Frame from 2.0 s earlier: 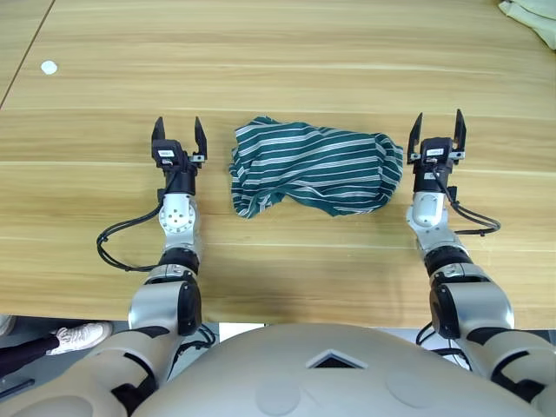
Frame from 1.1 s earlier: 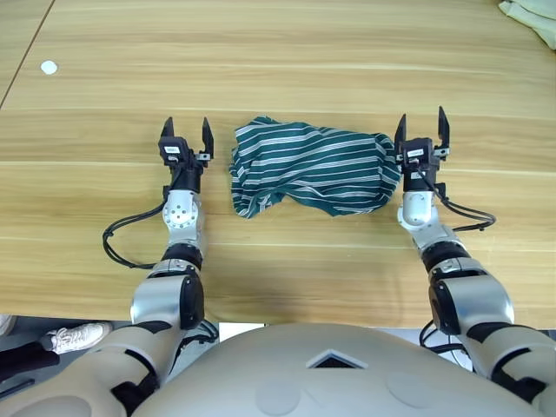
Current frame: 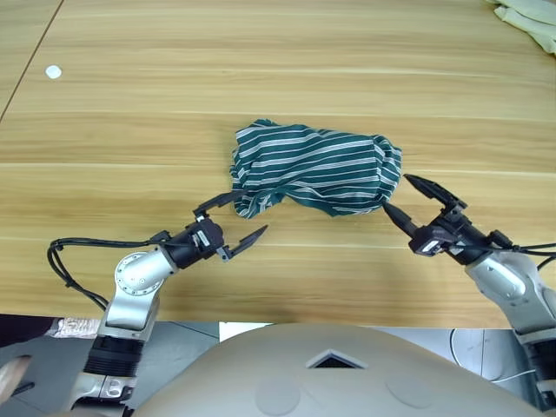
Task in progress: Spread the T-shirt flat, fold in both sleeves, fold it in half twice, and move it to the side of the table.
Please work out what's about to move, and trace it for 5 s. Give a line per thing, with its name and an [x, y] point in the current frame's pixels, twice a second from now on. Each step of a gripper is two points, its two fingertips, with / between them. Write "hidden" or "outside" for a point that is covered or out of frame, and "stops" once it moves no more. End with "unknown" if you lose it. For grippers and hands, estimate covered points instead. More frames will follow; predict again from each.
green striped T-shirt: [313, 168] [313, 168] [313, 168] [329, 174] [345, 181] [335, 124] [312, 38] [304, 139] [307, 149] stops
left gripper: [248, 191]/[268, 225] [243, 189]/[263, 217] [243, 189]/[258, 210] [243, 194]/[252, 209] [243, 199]/[246, 207] [211, 105]/[215, 113] outside [235, 186]/[239, 194] [227, 206]/[238, 222] [220, 169]/[236, 190] [233, 143]/[244, 165]
right gripper: [381, 202]/[404, 175] [366, 215]/[377, 190] [357, 214]/[368, 190] [414, 190]/[423, 174] [471, 167]/[478, 157] [479, 82]/[488, 74] outside [385, 203]/[390, 195] [387, 222]/[395, 210] [341, 210]/[350, 192] [319, 192]/[328, 172]

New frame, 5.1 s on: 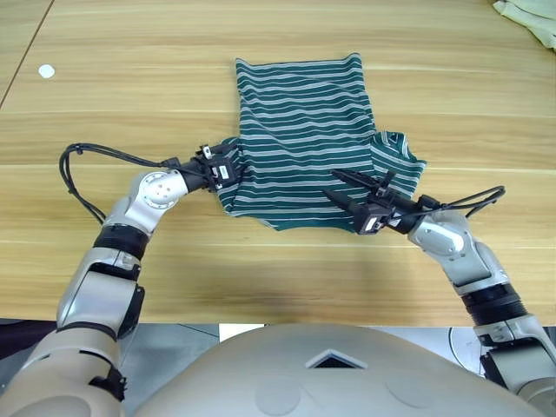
green striped T-shirt: [309, 152] [293, 144] [293, 144] [309, 176] [312, 182] [293, 182] stops
left gripper: [238, 144]/[247, 166] [217, 115]/[226, 136] [168, 26]/[195, 52] [137, 75]/[166, 88] [231, 161]/[240, 180] [216, 177]/[232, 197] [110, 127]/[141, 142] [175, 190]/[183, 209] [190, 174]/[199, 195] [188, 180]/[193, 190] [186, 181]/[189, 185]
right gripper: [322, 190]/[331, 171] [326, 186]/[335, 168] [291, 186]/[292, 169] [311, 218]/[311, 204] [331, 137]/[349, 115] [374, 109]/[394, 90] [373, 116]/[391, 97] [381, 121]/[400, 103] [400, 124]/[419, 107] [401, 131]/[420, 114] [402, 134]/[420, 118]

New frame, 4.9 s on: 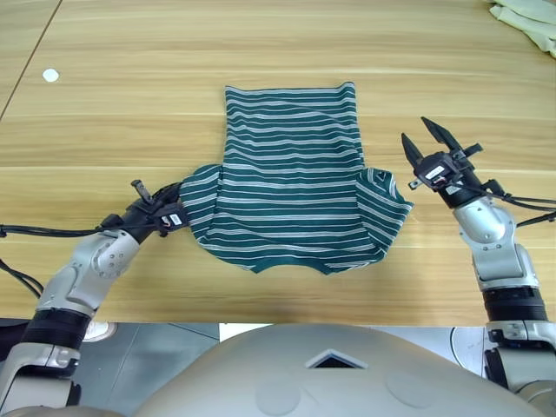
green striped T-shirt: [295, 183] [297, 183] [301, 182] [302, 182] [308, 192] [308, 192] [308, 192] [307, 192] [304, 191] stops
left gripper: [185, 182]/[188, 186] [205, 181]/[208, 185] [235, 182]/[236, 185] [248, 184]/[259, 199] [262, 206]/[273, 228] [255, 192]/[274, 220] [256, 191]/[277, 219] [257, 191]/[280, 219] [262, 193]/[283, 221] [255, 199]/[275, 226] [230, 209]/[249, 235]
right gripper: [402, 132]/[421, 116] [398, 138]/[416, 123] [394, 142]/[411, 128] [394, 144]/[411, 129] [432, 179]/[445, 163] [414, 206]/[419, 188] [409, 203]/[412, 194] [399, 191]/[401, 186] [373, 204]/[376, 199] [357, 215]/[361, 205] [369, 206]/[378, 189]

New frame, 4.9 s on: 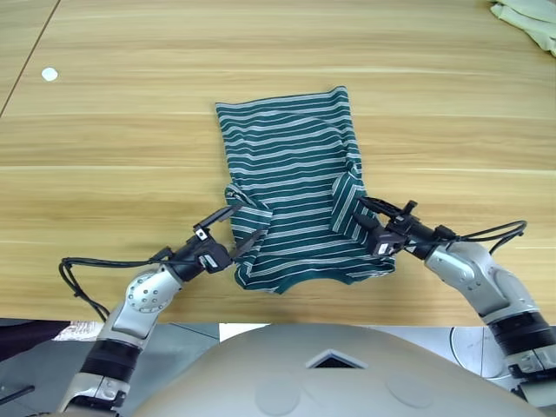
green striped T-shirt: [301, 191] [301, 191] [301, 191] [301, 191] [301, 191] [300, 193] [291, 200] [288, 169] [288, 147] [286, 141] [285, 141]
left gripper: [242, 204]/[263, 230] [203, 232]/[215, 257] [251, 265]/[254, 291] [248, 262]/[249, 279] [249, 268]/[249, 277] [247, 270]/[247, 276] [228, 273]/[228, 278] [222, 192]/[226, 200] [227, 126]/[232, 132] [217, 118]/[224, 125] [174, 98]/[191, 109]
right gripper: [353, 215]/[359, 197] [416, 193]/[432, 175] [408, 246]/[414, 231] [396, 270]/[400, 254] [386, 267]/[387, 257] [379, 269]/[379, 263] [369, 276]/[370, 270] [365, 197]/[367, 190] [350, 104]/[353, 97] [333, 107]/[337, 98] [276, 150]/[278, 134]

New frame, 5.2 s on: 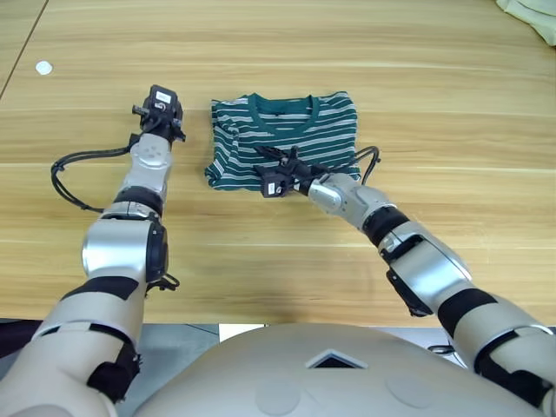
green striped T-shirt: [285, 142] [325, 187] [337, 190] [333, 192] [319, 201] [322, 204] [324, 217] stops
left gripper: [157, 90]/[178, 102] [178, 70]/[201, 84] [283, 145]/[287, 168] [303, 204]/[304, 229] [263, 217]/[272, 237] [258, 218]/[270, 239] [247, 226]/[256, 247] [223, 241]/[226, 262] [265, 259]/[262, 285] [278, 253]/[272, 279] [285, 257]/[278, 271]
right gripper: [254, 168]/[255, 149] [333, 220]/[331, 201] [358, 141]/[377, 119] [354, 150]/[373, 128] [345, 194]/[359, 174] [309, 250]/[322, 229] [325, 264]/[337, 243] [383, 256]/[394, 235] [381, 288]/[388, 261] [371, 297]/[372, 270] [362, 299]/[360, 284]

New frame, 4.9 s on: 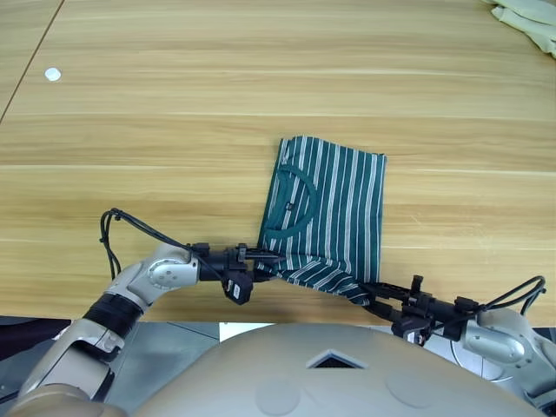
green striped T-shirt: [324, 218] [324, 217] [324, 215] [324, 199] [324, 183] [325, 174] [323, 173] [316, 172] [311, 173] stops
left gripper: [286, 257]/[278, 273] [287, 268]/[283, 278] [291, 266]/[288, 273] [288, 216]/[286, 222] [285, 165]/[284, 171] [266, 117]/[275, 131] [260, 76]/[276, 99] [308, 105]/[316, 131] [314, 88]/[323, 114] [290, 39]/[309, 65] [185, 83]/[214, 90]
right gripper: [361, 303]/[359, 285] [369, 288]/[368, 280] [373, 263]/[375, 256] [371, 214]/[374, 207] [368, 165]/[373, 157] [359, 141]/[373, 123] [344, 171]/[362, 144] [347, 185]/[360, 161] [346, 191]/[358, 169] [343, 193]/[355, 171] [288, 168]/[306, 148]

